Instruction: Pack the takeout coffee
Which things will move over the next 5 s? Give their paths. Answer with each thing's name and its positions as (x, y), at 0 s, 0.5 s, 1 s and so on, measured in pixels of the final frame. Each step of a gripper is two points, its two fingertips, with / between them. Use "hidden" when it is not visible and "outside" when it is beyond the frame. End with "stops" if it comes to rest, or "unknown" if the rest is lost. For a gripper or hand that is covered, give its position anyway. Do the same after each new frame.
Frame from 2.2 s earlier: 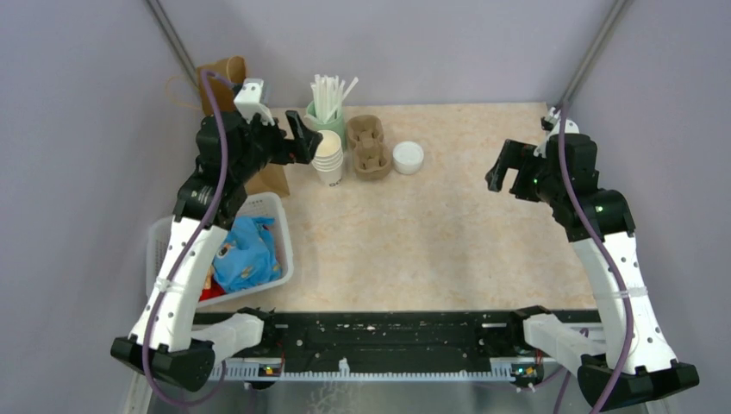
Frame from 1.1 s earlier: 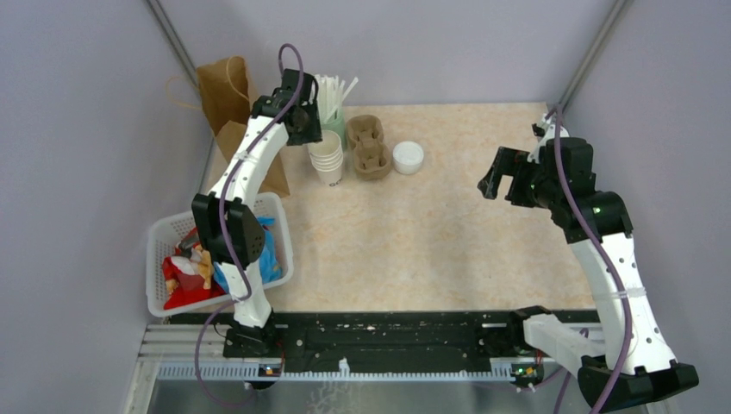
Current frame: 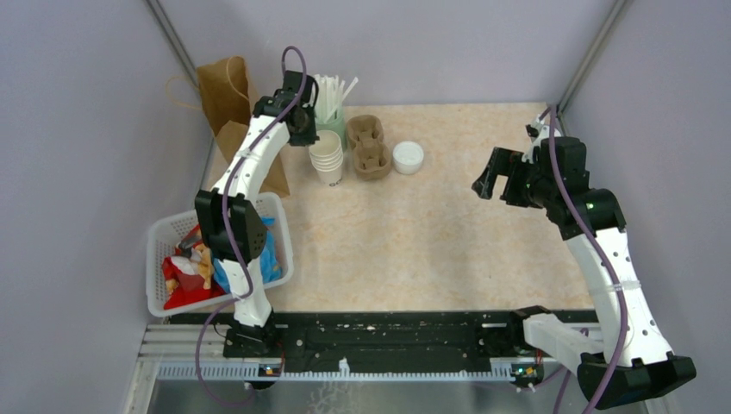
white paper cup: (327, 150) (326, 149) (324, 144) (321, 131) (369, 174) (437, 249) stops
robot's left gripper: (304, 143)/(308, 143) (307, 144)/(308, 144) (307, 138)/(307, 138) (297, 114)/(297, 114) (393, 211)/(393, 211) (425, 235)/(425, 235) (413, 224)/(427, 232) (364, 169)/(393, 176) (345, 168)/(374, 173) stops
robot's right gripper: (475, 184)/(508, 191) (474, 185)/(508, 192) (474, 185)/(507, 192) (473, 189)/(506, 195) (472, 203)/(504, 209) (476, 213)/(509, 219) (463, 200)/(491, 209) (424, 155)/(445, 163) (412, 161)/(424, 166) (409, 165)/(415, 169) (410, 166)/(413, 168)

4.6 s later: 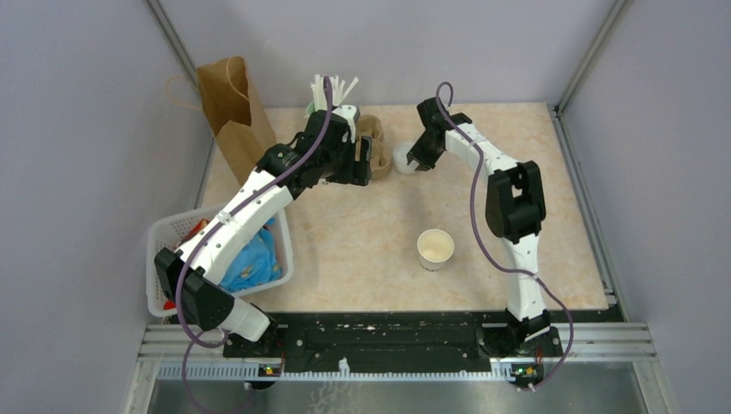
robot's right gripper: (409, 165)/(414, 169) (410, 166)/(413, 168) (411, 165)/(411, 165) (418, 162)/(418, 162) (421, 156)/(421, 156) (414, 153)/(414, 153) (419, 155)/(419, 155) (419, 155)/(419, 155) (416, 159)/(417, 160) (414, 158)/(420, 165) (414, 162)/(419, 167)

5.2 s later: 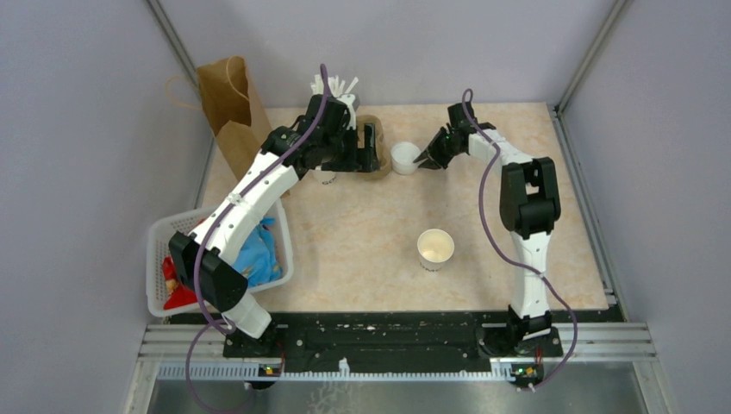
white plastic lid: (405, 153) (405, 153) (405, 153) (405, 153) (405, 153) (404, 152) (404, 153) (403, 151) (412, 147) (395, 182) (399, 185)
robot's left gripper: (349, 165)/(379, 166) (349, 165)/(379, 166) (349, 166)/(379, 167) (348, 167)/(378, 168) (347, 167)/(378, 169) (347, 168)/(377, 169) (346, 167)/(377, 169) (346, 168)/(377, 169) (351, 169)/(383, 169) (366, 178)/(386, 175) (375, 191)/(386, 191)
robot's right gripper: (415, 163)/(418, 166) (416, 164)/(417, 165) (415, 164)/(417, 166) (414, 164)/(416, 166) (414, 164)/(415, 165) (413, 163)/(415, 164) (413, 163)/(414, 165) (413, 164)/(413, 164) (421, 152)/(421, 152) (415, 182)/(415, 182) (418, 187)/(418, 187)

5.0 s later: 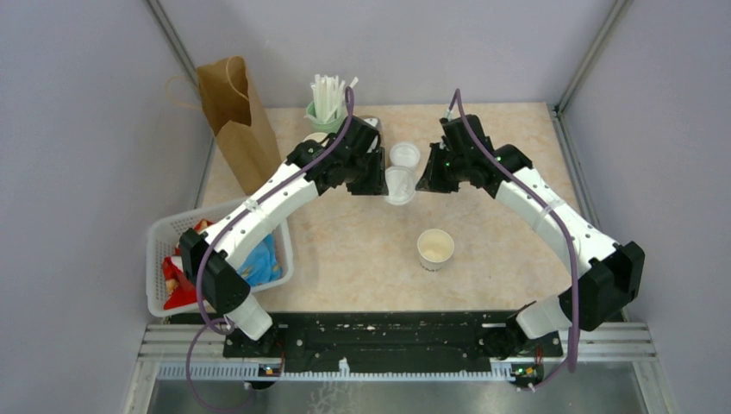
white plastic lid: (399, 185) (400, 184) (402, 181) (404, 177) (405, 167) (406, 158) (405, 157) (400, 150) stops
robot's left gripper: (376, 191)/(387, 191) (373, 189)/(385, 189) (384, 186)/(384, 186) (393, 180)/(393, 180) (408, 161)/(408, 161) (407, 160)/(407, 160) (406, 161)/(406, 161) (400, 154)/(400, 154) stops
robot's right gripper: (417, 187)/(417, 187) (419, 187)/(419, 187) (420, 188)/(420, 188) (414, 176)/(439, 179) (424, 148)/(434, 155) (416, 157)/(411, 160) (404, 162)/(401, 166) (405, 151)/(403, 161) (404, 147)/(402, 162) stops

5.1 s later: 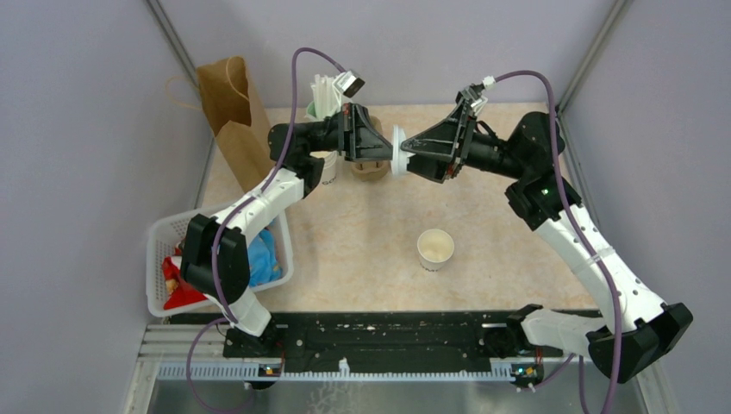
white plastic lid: (399, 151) (399, 152) (403, 163) (434, 231) (437, 245) stops
robot's left gripper: (400, 154)/(400, 154) (400, 154)/(400, 154) (389, 166)/(383, 162) (356, 183)/(366, 182) (353, 203)/(365, 201) (353, 207)/(366, 206) (357, 211)/(369, 209) (365, 214)/(377, 213) stops
robot's right gripper: (401, 146)/(398, 163) (399, 147)/(398, 164) (403, 157)/(404, 172) (423, 235)/(452, 233) (425, 250)/(454, 238) (423, 248)/(452, 237) (424, 242)/(457, 234) (425, 245)/(457, 237) (423, 248)/(454, 239) stops

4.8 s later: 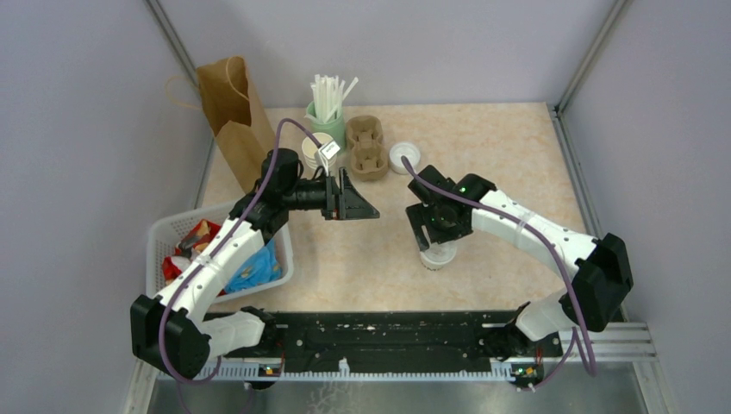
robot's left gripper: (366, 213)/(379, 213) (367, 213)/(379, 213) (367, 213)/(380, 213) (369, 217)/(384, 214) (395, 231)/(415, 225) (411, 234)/(427, 227) (415, 238)/(424, 234) (418, 238)/(424, 236) (412, 239)/(420, 236) (399, 238)/(422, 233) (401, 255)/(415, 251)
robot's right gripper: (425, 247)/(451, 238) (424, 241)/(450, 233) (423, 243)/(450, 234) (416, 234)/(449, 223) (434, 226)/(468, 222) (448, 227)/(466, 235) (445, 236)/(455, 243) (446, 240)/(451, 245) (439, 241)/(442, 246) (441, 237)/(451, 248) (440, 242)/(444, 249)

